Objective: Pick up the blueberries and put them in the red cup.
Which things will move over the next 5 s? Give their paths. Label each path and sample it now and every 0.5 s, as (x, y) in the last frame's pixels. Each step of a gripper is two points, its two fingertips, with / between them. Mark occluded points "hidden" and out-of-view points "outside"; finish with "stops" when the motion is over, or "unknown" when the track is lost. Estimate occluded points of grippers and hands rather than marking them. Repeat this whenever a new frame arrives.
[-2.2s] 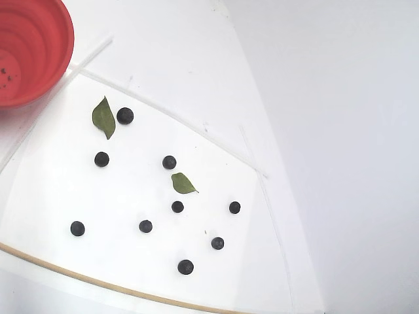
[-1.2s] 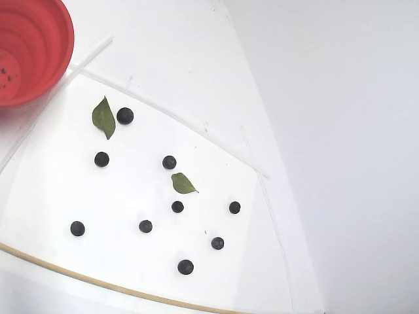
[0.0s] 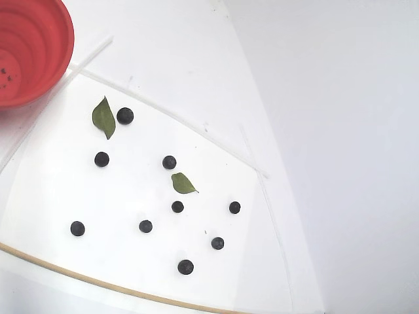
black gripper with pink fingertips: outside outside outside outside outside outside outside outside outside (331, 311)/(359, 313) (317, 305)/(344, 310)

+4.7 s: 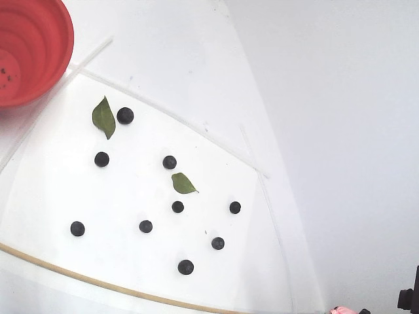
black gripper with pink fingertips: (331, 311)/(359, 313) (307, 300)/(335, 308) (280, 285)/(308, 292) (262, 276)/(290, 280) (249, 267)/(275, 269) (232, 263)/(261, 263) (219, 264)/(248, 265) (210, 264)/(239, 264) (200, 264)/(229, 265) (190, 265)/(219, 266) (179, 266)/(209, 267)

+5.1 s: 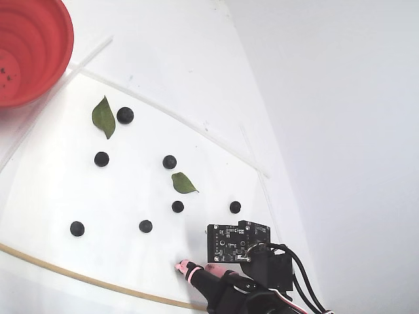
dark blueberry: (186, 267) (186, 267) (186, 267) (186, 267) (189, 267) (190, 265) (195, 258) (195, 248) (195, 237) (183, 224) (171, 211)
black gripper with pink fingertips: (177, 266)/(207, 267) (172, 263)/(202, 265) (167, 264)/(197, 266) (166, 264)/(195, 265) (170, 265)/(196, 266) (171, 263)/(197, 264) (176, 256)/(202, 256) (175, 245)/(203, 246) (174, 235)/(202, 235) (160, 223)/(191, 224) (147, 211)/(180, 212)

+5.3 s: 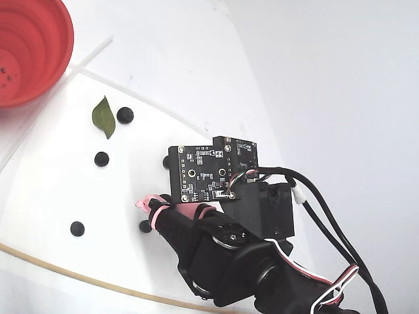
dark blueberry: (164, 203) (159, 176) (158, 140) (139, 110) hidden (81, 65) (34, 65) (4, 74) (0, 77) stops
black gripper with pink fingertips: (139, 204)/(173, 205) (131, 177)/(168, 178) (126, 142)/(167, 144) (105, 112)/(148, 114) (84, 86)/(131, 88) (51, 70)/(100, 67) (28, 52)/(78, 46) (20, 41)/(69, 35) (29, 66)/(76, 62) (81, 69)/(130, 71) (101, 97)/(147, 99)

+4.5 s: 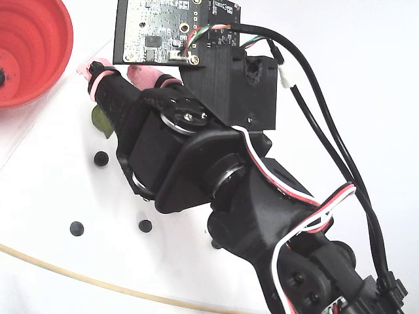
black gripper with pink fingertips: (81, 69)/(130, 71) (101, 97)/(147, 99) (108, 136)/(149, 137) (120, 128)/(159, 132) (101, 148)/(140, 150) (90, 160)/(130, 160) (85, 165)/(124, 164) (85, 161)/(122, 161) (84, 157)/(121, 158) (81, 155)/(116, 155) (80, 153)/(115, 154)

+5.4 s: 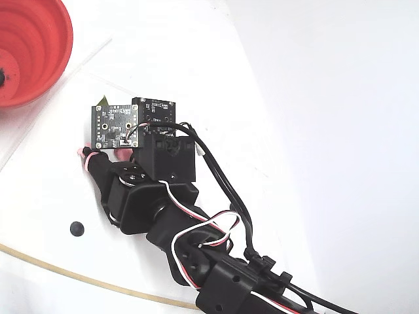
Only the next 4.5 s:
dark blueberry: (101, 159) (102, 159) (103, 159) (105, 159) (112, 158) (116, 145) (120, 133) (124, 120) (118, 111) (111, 102)
black gripper with pink fingertips: (80, 151)/(115, 152) (81, 154)/(113, 156) (83, 158)/(111, 159) (84, 157)/(113, 158) (90, 157)/(120, 158) (93, 144)/(124, 145) (95, 131)/(129, 133) (97, 118)/(133, 120) (89, 108)/(127, 111) (80, 99)/(121, 101)

